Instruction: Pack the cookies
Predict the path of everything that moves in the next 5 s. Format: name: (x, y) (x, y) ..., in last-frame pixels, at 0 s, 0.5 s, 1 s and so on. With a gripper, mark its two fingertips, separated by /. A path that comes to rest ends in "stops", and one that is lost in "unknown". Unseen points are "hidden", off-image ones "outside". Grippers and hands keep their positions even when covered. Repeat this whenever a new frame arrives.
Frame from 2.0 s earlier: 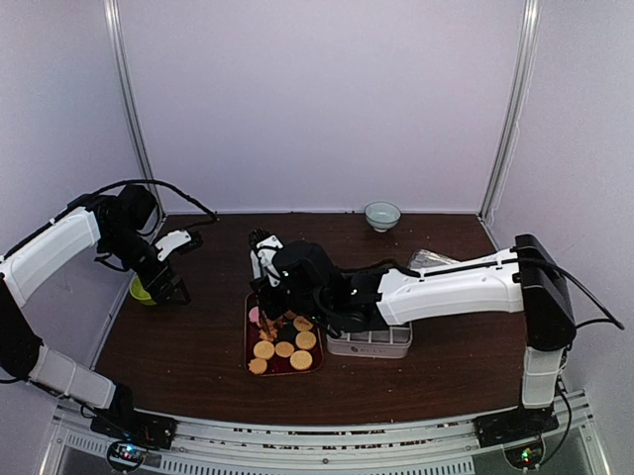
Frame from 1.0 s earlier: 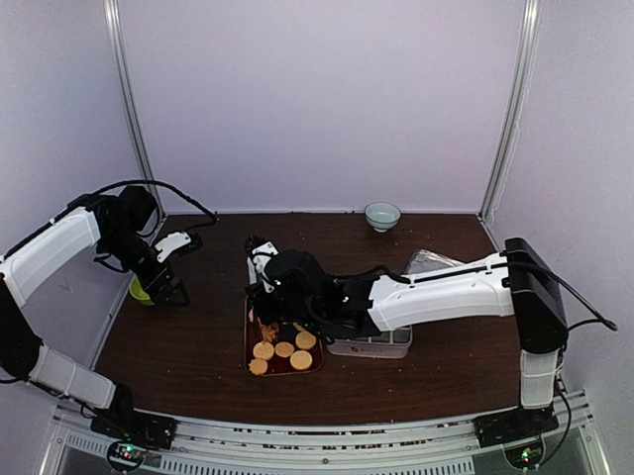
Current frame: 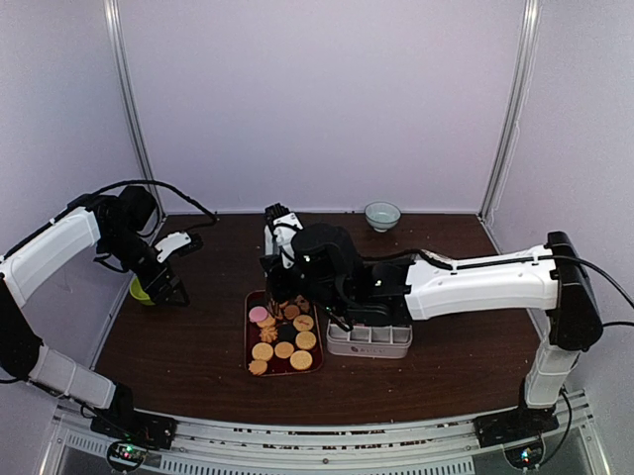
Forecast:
white-handled metal tongs: (272, 272) (266, 274) (267, 277) (293, 264) (364, 254) (397, 273) (396, 277) (381, 277) (302, 283) (249, 289) (251, 294)
orange leaf-shaped cookie: (277, 314) (277, 314) (277, 312) (296, 302) (358, 292) (396, 310) (399, 316) (400, 322) hidden hidden hidden
robot's right gripper: (263, 259)/(275, 254) (257, 262)/(272, 254) (261, 265)/(270, 261) (278, 256)/(288, 251) (372, 248)/(383, 243) (392, 265)/(402, 260) (390, 272)/(401, 267) (380, 265)/(395, 257) (275, 269)/(291, 260) (236, 285)/(252, 275) (241, 293)/(256, 282)

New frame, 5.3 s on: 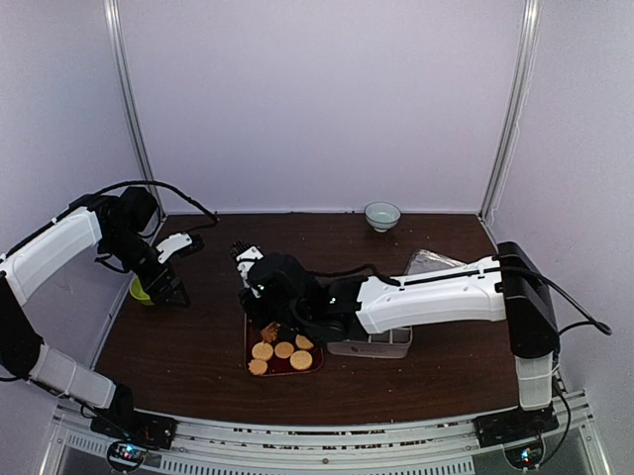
white-handled metal tongs: (253, 297) (256, 292) (262, 278) (257, 282) (262, 277) (271, 268) (281, 260) (287, 270) (260, 284) (262, 288) (275, 279)
orange flower-shaped cookie: (268, 334) (268, 334) (269, 334) (269, 334) (270, 333) (272, 331) (273, 329) (273, 329) (273, 328) (273, 326) (280, 316)
robot's right gripper: (244, 292)/(259, 281) (246, 284)/(257, 277) (254, 265)/(264, 259) (249, 268)/(266, 259) (246, 284)/(264, 275) (255, 286)/(268, 279) (278, 246)/(291, 240) (276, 260)/(287, 254) (254, 272)/(269, 264) (256, 281)/(270, 273) (259, 272)/(269, 268)

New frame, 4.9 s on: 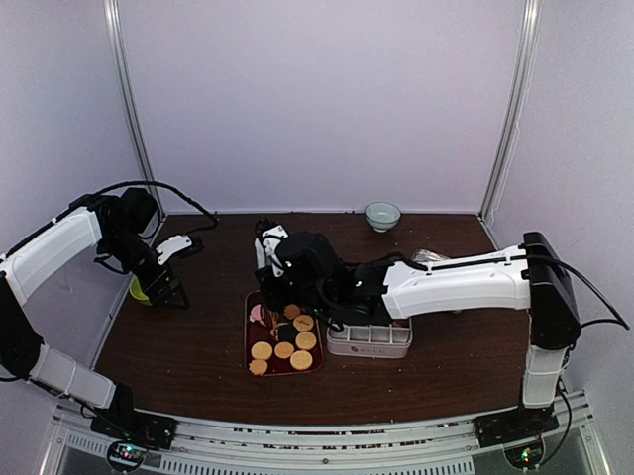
white-handled metal tongs: (265, 284) (321, 260) (336, 279) (337, 281) (313, 273) (263, 266) (254, 276) (280, 278) (307, 280) (333, 283) (351, 285)
orange flower-shaped cookie: (271, 321) (315, 299) (335, 318) stops
pink round cookie: (260, 312) (260, 312) (260, 312) (260, 312) (260, 312) (260, 312) (269, 313) (292, 315) (315, 318) (338, 320) (355, 321)
robot's right gripper: (259, 272)/(269, 268) (315, 252)/(326, 247) (331, 273)/(341, 268) (330, 276)/(345, 269) (320, 262)/(335, 254) (250, 261)/(266, 253) (240, 264)/(256, 256) (242, 266)/(253, 260) (250, 256)/(260, 251) (326, 253)/(336, 248) (347, 275)/(356, 271)

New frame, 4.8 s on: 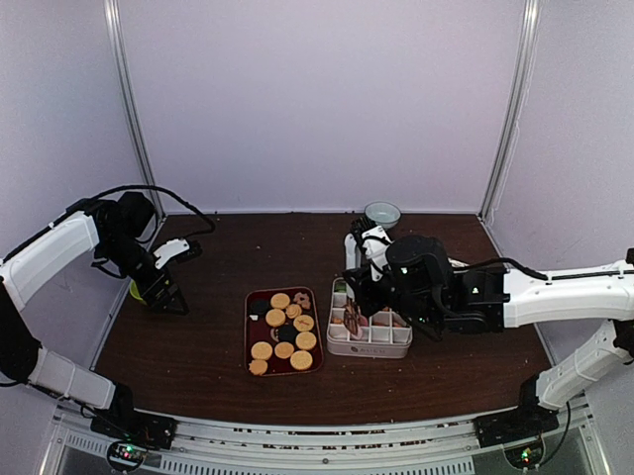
white-handled metal tongs: (351, 284) (351, 286) (336, 265) (283, 277) (262, 281) (275, 274) (285, 264) (285, 266) (285, 274) (285, 279) (286, 281)
robot's right gripper: (345, 275)/(354, 270) (346, 279)/(360, 271) (327, 260)/(343, 251) (260, 273)/(275, 264) (251, 272)/(267, 262) (273, 259)/(289, 252) (283, 251)/(298, 245) (283, 254)/(298, 248) (279, 264)/(295, 258) (274, 282)/(288, 274) (281, 275)/(295, 268)

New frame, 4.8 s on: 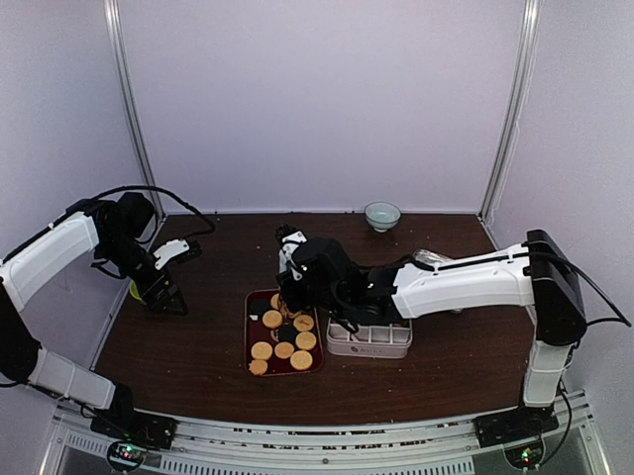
white-handled metal tongs: (285, 282) (287, 278) (274, 283) (282, 275) (286, 274) (285, 277) (279, 280) (276, 279) (275, 272) (277, 254) (273, 276)
round golden biscuit: (272, 319) (272, 319) (272, 319) (272, 319) (272, 319) (272, 319) (266, 322) (262, 324) stops
orange swirl cookie: (293, 311) (293, 311) (293, 311) (293, 311) (293, 311) (292, 311) (286, 314) (280, 316) stops
robot's right gripper: (279, 278)/(294, 271) (284, 273)/(299, 266) (256, 293)/(270, 284) (278, 268)/(293, 260) (285, 268)/(301, 261) (277, 274)/(292, 268) (271, 281)/(285, 274) (266, 278)/(280, 271) (270, 267)/(279, 262) (271, 245)/(280, 241) (268, 265)/(283, 259)

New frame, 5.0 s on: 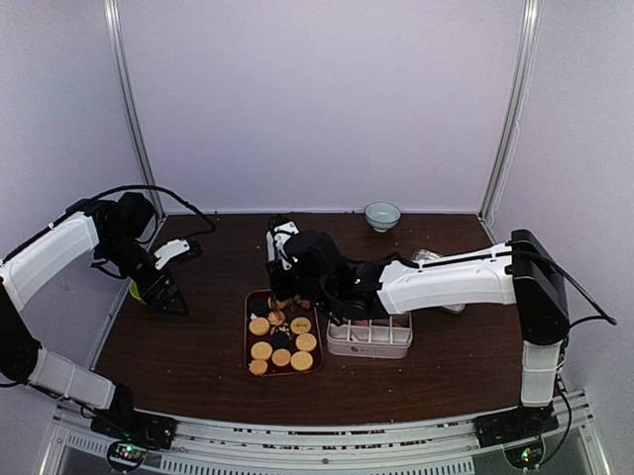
white-handled metal tongs: (273, 276) (273, 274) (273, 279) (277, 282) (278, 277) (326, 274) (384, 271) (393, 274) (390, 283) (334, 306) (275, 329)
orange swirl cookie: (277, 317) (277, 318) (281, 322) (282, 324) (285, 320) (325, 320) (372, 322) (380, 328) (379, 339) hidden hidden
robot's right gripper: (268, 266)/(283, 260) (266, 263)/(282, 257) (266, 269)/(283, 263) (270, 272)/(286, 267) (276, 270)/(289, 266) (309, 230)/(324, 226) (385, 265)/(399, 262) (389, 270)/(402, 268) (384, 276)/(403, 273) (356, 261)/(377, 256) (252, 299)/(267, 291)

